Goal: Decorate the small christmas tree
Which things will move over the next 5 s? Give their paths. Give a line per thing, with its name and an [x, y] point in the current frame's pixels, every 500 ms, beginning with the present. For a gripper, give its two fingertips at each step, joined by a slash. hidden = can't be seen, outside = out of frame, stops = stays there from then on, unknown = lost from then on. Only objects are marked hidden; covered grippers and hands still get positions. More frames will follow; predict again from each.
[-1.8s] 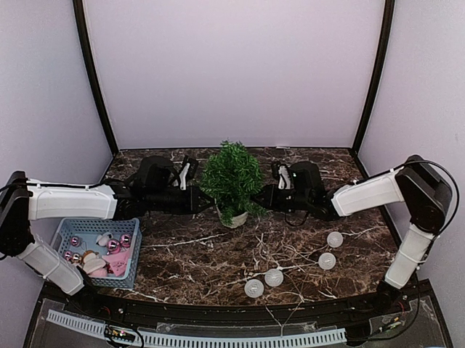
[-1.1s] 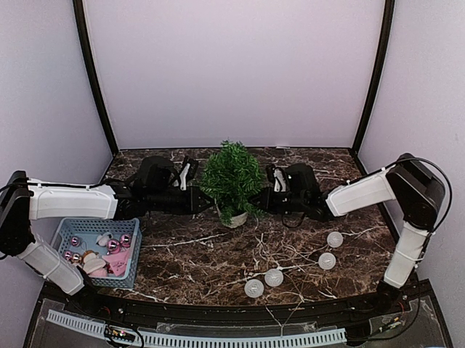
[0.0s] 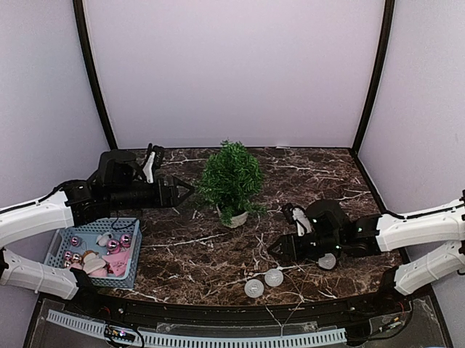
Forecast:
string of white ball lights: [292, 271] [292, 271] [293, 271] [293, 268] [293, 268] [293, 268] [293, 268] [293, 268] [294, 263] stops
left gripper: [195, 191]/[194, 188] [196, 201]/[195, 198] [208, 217]/[207, 213] [257, 242]/[254, 237] [262, 229]/[260, 225] [259, 226]/[258, 224] [256, 227]/[256, 225] [256, 227]/[256, 225] [246, 225]/[244, 223] [252, 231]/[250, 227] [282, 226]/[280, 223]
right gripper: [267, 252]/[269, 247] [264, 254]/[266, 251] [263, 242]/[264, 240] [260, 223]/[261, 220] [261, 221]/[262, 219] [260, 219]/[260, 216] [274, 235]/[275, 233] [262, 240]/[263, 238] [282, 219]/[283, 217] [296, 212]/[297, 210] [292, 209]/[292, 207]

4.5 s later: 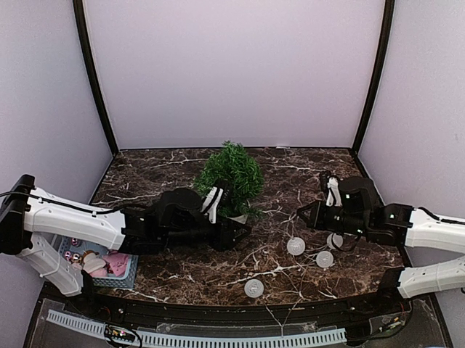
string of white ball lights: [298, 261] [297, 260] [296, 260] [298, 259] [296, 261] [294, 263] [292, 263] [288, 263] [282, 263] [280, 262] [265, 258]
left gripper: [252, 231]/[250, 227] [282, 226]/[280, 223] [285, 229]/[283, 226] [276, 233]/[275, 232] [272, 235]/[271, 233] [271, 236]/[270, 234] [269, 234]/[268, 232] [262, 230]/[261, 227] [269, 224]/[268, 221] [273, 214]/[272, 212] [266, 169]/[266, 167]
right gripper: [296, 212]/[297, 210] [292, 209]/[292, 207] [289, 209]/[290, 207] [296, 205]/[298, 203] [291, 218]/[292, 215] [280, 236]/[281, 232] [274, 237]/[276, 233] [281, 226]/[284, 222] [276, 223]/[278, 220] [272, 219]/[274, 216] [271, 223]/[273, 220]

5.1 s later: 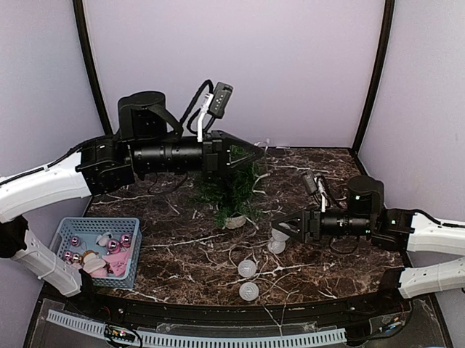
string of white ball lights: [259, 256] [248, 251] [259, 247] [312, 198] [310, 195] [328, 180] [335, 175] [332, 177] [330, 181] [308, 210] [285, 226]
left gripper: [264, 153]/[263, 150] [248, 140]/[248, 137] [266, 159]/[266, 156] [266, 205]/[265, 201] [282, 220]/[281, 217] [292, 233]/[291, 229] [293, 235]/[291, 231] [291, 233]/[288, 229] [289, 230]/[286, 227] [276, 203]/[274, 201] [263, 195]/[261, 193]
right gripper: [271, 225]/[272, 222] [260, 231]/[261, 227] [261, 207]/[262, 204] [331, 123]/[334, 119] [342, 104]/[345, 99] [346, 85]/[349, 81] [347, 78]/[350, 74] [348, 76]/[352, 72] [357, 83]/[360, 79] [343, 173]/[346, 167] [313, 191]/[315, 186]

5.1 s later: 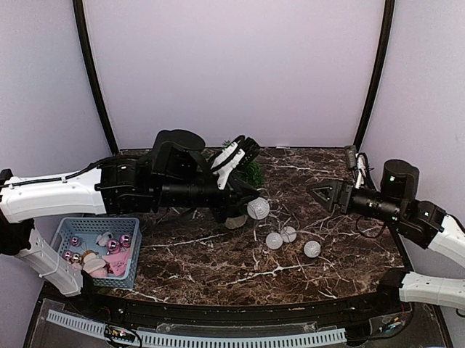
string of white ball lights: [280, 228] [275, 226] [269, 219] [259, 226] [253, 232] [252, 231] [251, 231] [257, 225] [261, 212] [257, 194] [256, 177]
left gripper: [260, 194]/[259, 192] [256, 186]/[254, 184] [249, 176]/[248, 173] [242, 171]/[241, 169] [238, 169]/[237, 167] [239, 168]/[238, 166] [240, 164]/[239, 162] [226, 167]/[225, 165] [202, 174]/[201, 172] [188, 176]/[187, 174] [192, 170]/[191, 168]
right gripper: [306, 190]/[308, 186] [279, 208]/[281, 204] [270, 212]/[272, 208] [286, 212]/[289, 208] [283, 213]/[286, 209] [249, 218]/[252, 214] [239, 226]/[241, 223] [262, 221]/[264, 219] [281, 198]/[283, 196] [283, 169]/[285, 167] [277, 138]/[280, 136]

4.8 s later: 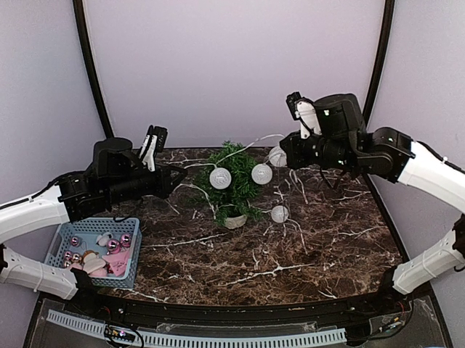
string of white ball lights: [256, 181] [258, 167] [248, 163] [238, 160] [228, 156] [223, 163] [222, 168] [224, 171] [236, 175] stops
left gripper: [188, 173]/[187, 170] [200, 163]/[200, 162] [194, 164]/[193, 162] [188, 164]/[187, 163] [182, 165]/[180, 163] [187, 181]/[186, 179] [195, 187]/[194, 184] [202, 185]/[200, 182] [190, 165]/[188, 161] [208, 192]/[205, 187] [205, 200]/[203, 197]
right gripper: [279, 144]/[281, 142] [274, 126]/[276, 123] [261, 125]/[264, 123] [249, 125]/[251, 123] [236, 125]/[238, 123] [233, 129]/[235, 127] [234, 134]/[236, 132] [236, 139]/[239, 137] [239, 139]/[241, 136] stops

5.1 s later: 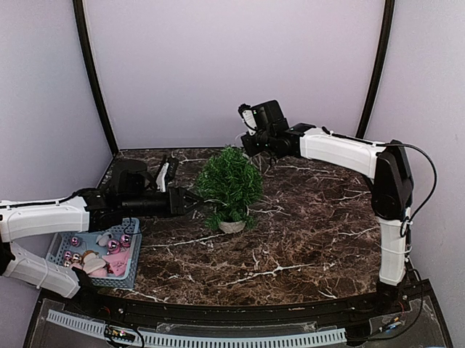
string of white ball lights: [238, 173] [241, 171] [244, 172] [249, 174] [255, 176] [266, 180] [279, 188] [284, 195] [283, 207] [281, 216] [281, 216]
left gripper: [204, 201]/[203, 199] [206, 205]/[205, 204] [204, 210]/[203, 208] [206, 213]/[206, 211] [212, 213]/[210, 211] [215, 211]/[213, 208] [204, 199]/[203, 195] [213, 190]/[212, 186] [222, 189]/[220, 184] [214, 187]/[212, 183] [209, 186]/[207, 182]
right gripper: [240, 138]/[243, 136] [243, 136]/[246, 133] [246, 138]/[248, 136] [252, 141]/[255, 138] [262, 144]/[264, 142] [273, 150]/[275, 148] [283, 161]/[285, 158] [288, 162]/[290, 158] [286, 176]/[288, 168] [283, 205]/[287, 195] [288, 229]/[293, 223]

